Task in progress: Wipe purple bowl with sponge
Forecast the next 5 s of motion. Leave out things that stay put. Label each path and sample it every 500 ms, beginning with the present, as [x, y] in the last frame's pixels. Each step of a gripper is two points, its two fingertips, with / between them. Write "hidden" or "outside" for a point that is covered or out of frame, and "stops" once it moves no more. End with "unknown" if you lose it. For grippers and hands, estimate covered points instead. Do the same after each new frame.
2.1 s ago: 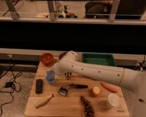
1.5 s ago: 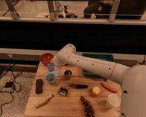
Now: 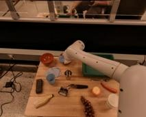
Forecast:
blue sponge: [62, 59] [62, 59] [62, 57] [65, 56] [66, 56] [67, 56] [65, 55] [64, 53] [62, 53] [61, 54] [62, 55]
robot's right gripper: [64, 59]/[63, 58] [64, 59]/[63, 58] [64, 57]/[64, 56] [67, 56]/[67, 55] [68, 56]/[68, 55] [69, 56]/[69, 55] [69, 55]/[69, 55] [66, 53]/[66, 52] [64, 52]/[64, 52] [63, 53]/[63, 53] [63, 54]/[63, 53]

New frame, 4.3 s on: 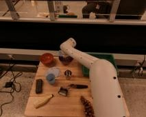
blue sponge: [61, 53] [62, 54] [62, 55] [62, 57] [63, 57] [64, 57] [65, 55] [64, 54] [61, 56] [61, 56] [63, 56]
purple bowl: [66, 58] [66, 58] [66, 58] [66, 58] [66, 58] [66, 58] [66, 58] [66, 58] [64, 58] [64, 57] [63, 57]
robot's right gripper: [63, 53]/[63, 52] [63, 54]/[63, 53] [64, 54]/[64, 53] [64, 56]/[64, 55] [65, 56]/[65, 55] [67, 56]/[67, 55] [67, 54]/[67, 53] [65, 53]/[65, 52] [61, 54]/[61, 53] [61, 56]/[61, 55] [64, 56]/[64, 55]

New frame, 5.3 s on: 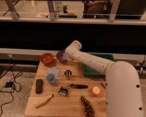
blue sponge: [65, 56] [65, 54] [63, 52] [60, 52] [59, 53] [60, 55] [62, 56] [64, 56] [63, 56] [61, 54] [60, 53]
robot's right gripper: [67, 55]/[67, 55] [67, 54]/[67, 53] [65, 51]/[65, 50] [61, 51]/[61, 50] [61, 52]/[61, 52] [61, 54]/[61, 54] [64, 56]/[64, 55] [66, 55]/[66, 55] [64, 55]/[64, 55] [62, 53]/[62, 52] [62, 53]/[62, 51]

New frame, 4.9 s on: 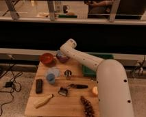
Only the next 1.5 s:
blue sponge: [60, 53] [60, 53] [61, 55] [61, 57]
robot's right gripper: [62, 52]/[62, 52] [62, 56]/[61, 48] [63, 58]/[61, 46] [63, 58]/[61, 46]

